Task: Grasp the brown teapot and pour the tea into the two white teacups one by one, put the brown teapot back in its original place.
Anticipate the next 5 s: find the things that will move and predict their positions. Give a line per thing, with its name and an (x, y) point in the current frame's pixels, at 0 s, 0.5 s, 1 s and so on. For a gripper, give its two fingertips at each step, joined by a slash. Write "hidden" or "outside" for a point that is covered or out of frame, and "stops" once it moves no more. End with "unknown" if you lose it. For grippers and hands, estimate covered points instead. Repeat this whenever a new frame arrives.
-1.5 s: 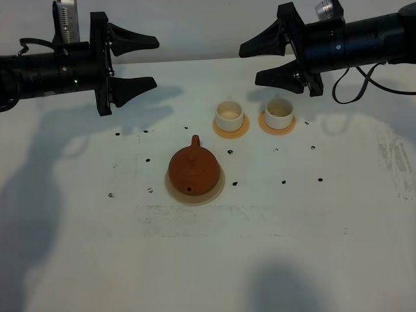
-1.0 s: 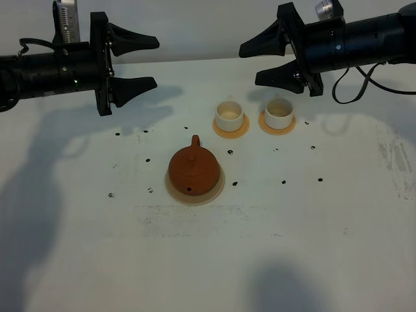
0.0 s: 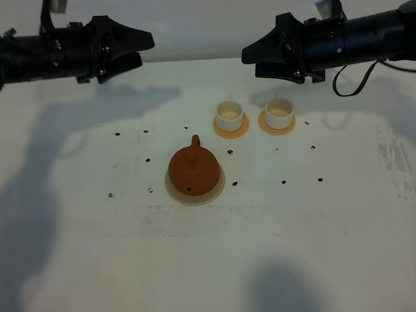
left gripper: (153, 42)/(142, 61) (159, 60)/(146, 74) (165, 79)/(150, 87) (177, 89)/(162, 100) (189, 95)/(175, 103) (206, 105)/(191, 115) (207, 113)/(192, 122) (209, 120)/(193, 129) (209, 120)/(193, 129) (213, 129)/(198, 139) (213, 128)/(198, 138)
right gripper: (242, 57)/(255, 71) (297, 50)/(303, 46) (351, 43)/(351, 22) outside outside outside outside outside outside outside outside

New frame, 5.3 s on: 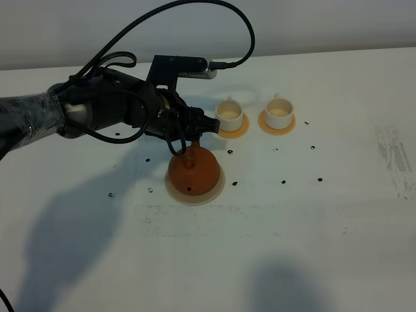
left gripper: (213, 128)/(198, 138) (212, 129)/(197, 138) (214, 128)/(199, 138) (216, 130)/(201, 140) (214, 132)/(200, 142) (212, 133)/(197, 143) (209, 136)/(195, 144) (207, 138)/(193, 145) (206, 141)/(191, 145) (202, 140)/(186, 144) (198, 139)/(182, 144)

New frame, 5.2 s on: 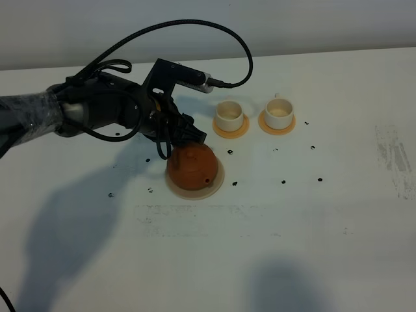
brown teapot: (192, 166) (190, 166) (189, 166) (187, 168) (184, 169) (181, 170) stops
large round beige coaster: (194, 174) (194, 174) (192, 175) (191, 176) (188, 177) (186, 177) stops
left gripper: (197, 139)/(181, 144) (193, 139)/(177, 145) (189, 142)/(172, 147) (184, 146)/(166, 152) (179, 151)/(161, 156) (175, 155)/(155, 160) (170, 157)/(151, 161) (153, 153)/(137, 150) (133, 163)/(129, 152) (140, 176)/(145, 163) (142, 180)/(150, 168)

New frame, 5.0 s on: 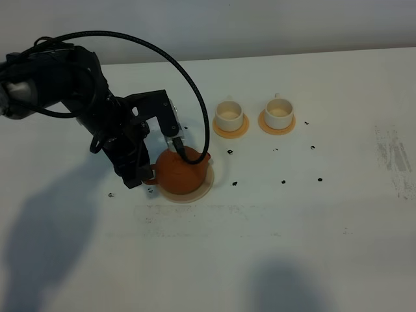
brown teapot: (179, 170) (179, 170) (179, 170) (179, 170) (179, 170) (179, 170) (180, 170) (181, 170) (182, 164) (187, 130) (189, 111)
left gripper: (142, 180)/(150, 168) (141, 180)/(149, 168) (145, 181)/(152, 169) (145, 182)/(153, 170) (146, 183)/(154, 171) (147, 183)/(154, 173) (148, 182)/(153, 173) (148, 180)/(153, 172) (149, 174)/(154, 166) (155, 141)/(159, 133) (157, 121)/(162, 114)

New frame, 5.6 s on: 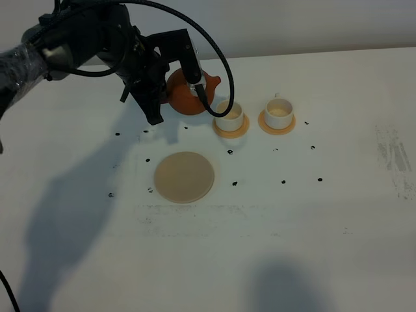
left gripper: (160, 102)/(164, 95) (162, 100)/(165, 93) (161, 98)/(164, 90) (159, 95)/(162, 88) (161, 93)/(165, 86) (165, 88)/(168, 81) (165, 85)/(168, 78) (167, 82)/(170, 75) (169, 79)/(172, 72) (169, 77)/(173, 70) (169, 75)/(173, 68)

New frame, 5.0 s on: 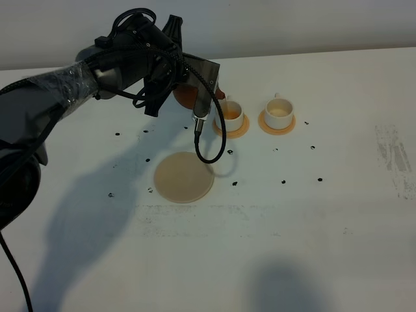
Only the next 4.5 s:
brown teapot: (194, 85) (194, 86) (195, 84) (196, 81) (195, 78) (197, 76) (198, 74) (198, 74) (198, 73) (195, 81)
left gripper: (169, 75)/(173, 68) (169, 74)/(174, 67) (171, 72)/(175, 64) (172, 68)/(176, 61) (172, 65)/(177, 58) (174, 62)/(179, 55) (176, 60)/(181, 54) (176, 60)/(181, 53) (176, 60)/(180, 53) (172, 68)/(176, 61)

